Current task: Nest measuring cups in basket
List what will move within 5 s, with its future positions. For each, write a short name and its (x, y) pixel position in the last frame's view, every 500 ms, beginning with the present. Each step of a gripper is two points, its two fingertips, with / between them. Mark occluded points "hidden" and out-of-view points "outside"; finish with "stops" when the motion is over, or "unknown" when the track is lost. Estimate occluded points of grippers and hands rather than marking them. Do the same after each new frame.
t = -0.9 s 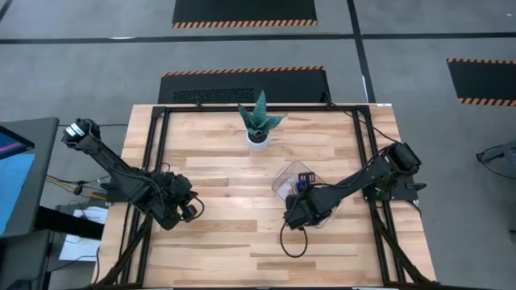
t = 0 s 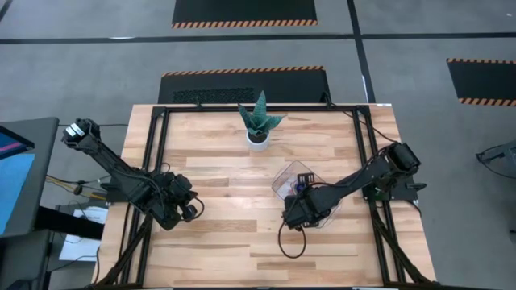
robot's left gripper: (197, 194)/(197, 194) (197, 194)/(197, 195) (197, 194)/(197, 194) (197, 194)/(197, 194) (195, 202)/(195, 202) (198, 201)/(198, 201) (209, 203)/(209, 203) (198, 170)/(198, 170) (188, 160)/(188, 160) (188, 168)/(188, 168) (196, 177)/(196, 177)
robot's right gripper: (303, 196)/(303, 193) (303, 199)/(303, 189) (310, 194)/(312, 184) (323, 223)/(327, 215) (315, 234)/(318, 224) (311, 223)/(316, 213) (307, 208)/(312, 199) (312, 167)/(319, 158) (308, 177)/(305, 167) (325, 184)/(320, 175) (333, 184)/(328, 175)

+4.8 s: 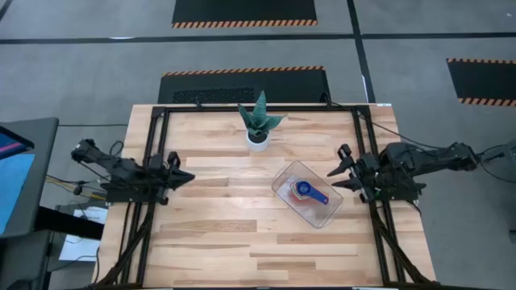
robot's left gripper: (195, 177)/(195, 177) (196, 167)/(196, 167) (196, 159)/(196, 159) (199, 157)/(199, 157) (203, 168)/(203, 168) stops
robot's right gripper: (331, 184)/(326, 175) (329, 179)/(326, 170) (322, 174)/(321, 165) (318, 165)/(319, 158) stops

